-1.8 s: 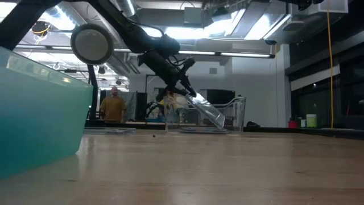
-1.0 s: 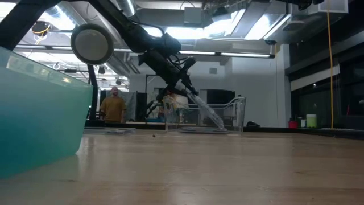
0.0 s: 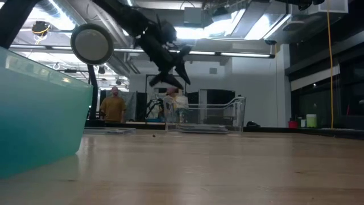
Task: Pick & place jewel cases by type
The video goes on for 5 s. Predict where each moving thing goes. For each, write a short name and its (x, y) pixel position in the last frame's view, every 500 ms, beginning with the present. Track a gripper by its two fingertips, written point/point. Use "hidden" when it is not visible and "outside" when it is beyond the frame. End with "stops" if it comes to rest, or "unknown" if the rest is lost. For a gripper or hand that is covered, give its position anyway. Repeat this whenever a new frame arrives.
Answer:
clear jewel case: (106, 131) (106, 131) (106, 131) (106, 131) (106, 131) (106, 131) (106, 131) (106, 131) (106, 131) (112, 132) (129, 134)
robot's left gripper: (184, 89)/(189, 84) (192, 59)/(197, 54) (168, 21)/(174, 14) (119, 60)/(124, 54) (98, 97)/(98, 97) (97, 113)/(97, 113) (103, 124)/(103, 124) (124, 124)/(124, 124) (108, 123)/(108, 123) (109, 129)/(109, 129) (126, 140)/(126, 140)
robot's right gripper: outside outside (277, 4)/(277, 4) (277, 6)/(277, 6) (282, 20)/(282, 20) (283, 39)/(283, 39) (278, 54)/(278, 54) (275, 55)/(275, 55) stops

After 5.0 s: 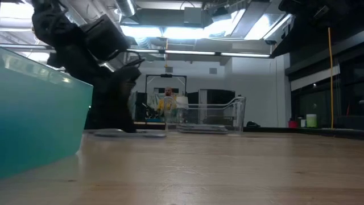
clear jewel case: (129, 134) (172, 137) (189, 138) (189, 138) (189, 138) (189, 138) (190, 138) (195, 138) (192, 133) (194, 124) (195, 115)
robot's left gripper: (126, 140)/(126, 140) (185, 140)/(185, 139) (188, 100)/(188, 99) (141, 115)/(142, 115) (129, 125)/(133, 122) (130, 124)/(144, 115) (135, 135)/(152, 125) (151, 142)/(168, 130) (159, 123)/(173, 111) (165, 101)/(178, 87) (178, 85)/(188, 70)
robot's right gripper: (274, 54)/(274, 54) (273, 56)/(273, 56) (272, 80)/(272, 80) (263, 128)/(263, 128) (257, 143)/(257, 143) (238, 138)/(238, 138) (228, 142)/(228, 142) (228, 142)/(228, 142) (229, 142)/(229, 142) (229, 142)/(229, 142) (226, 141)/(226, 141)

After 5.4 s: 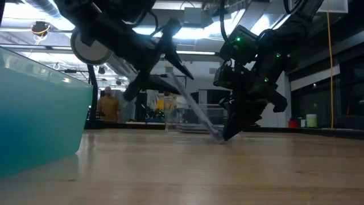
clear jewel case: (196, 108) (189, 112) (180, 93) (171, 65) (165, 10) hidden hidden hidden hidden hidden hidden
robot's left gripper: (182, 92)/(192, 79) (173, 104)/(179, 98) (174, 97)/(176, 95) (162, 52)/(163, 51) outside outside outside outside outside outside outside
robot's right gripper: (225, 140)/(225, 140) (226, 140)/(226, 140) (232, 138)/(232, 138) (225, 87)/(225, 87) (223, 56)/(223, 56) (221, 49)/(221, 49) (215, 33)/(215, 33) stops

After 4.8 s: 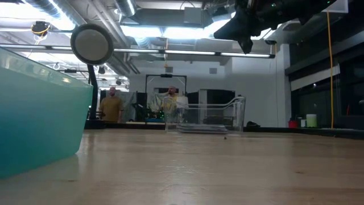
clear jewel case: hidden hidden hidden hidden (200, 63) (208, 93) (204, 102) (203, 105) (195, 124) stops
robot's left gripper: outside outside outside outside (192, 56)/(192, 55) (201, 86)/(202, 85) (198, 92)/(201, 90) (196, 93)/(200, 88) (176, 70)/(182, 66) outside outside
robot's right gripper: (214, 35)/(214, 35) (214, 34)/(214, 35) (219, 22)/(219, 22) (247, 11)/(246, 11) (261, 11)/(260, 11) (267, 12)/(266, 12) (268, 13)/(268, 13) (268, 13)/(268, 13) (268, 14)/(268, 14) (264, 4)/(263, 4) (264, 4)/(263, 4)

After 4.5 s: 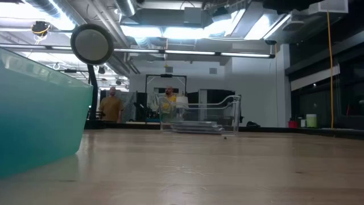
robot's left gripper: outside outside (90, 29)/(90, 29) (91, 45)/(91, 45) stops
robot's right gripper: (264, 4)/(263, 4) (264, 4)/(263, 4) (268, 20)/(268, 20) (270, 15)/(270, 15) outside (296, 12)/(296, 12) (288, 49)/(288, 49) stops

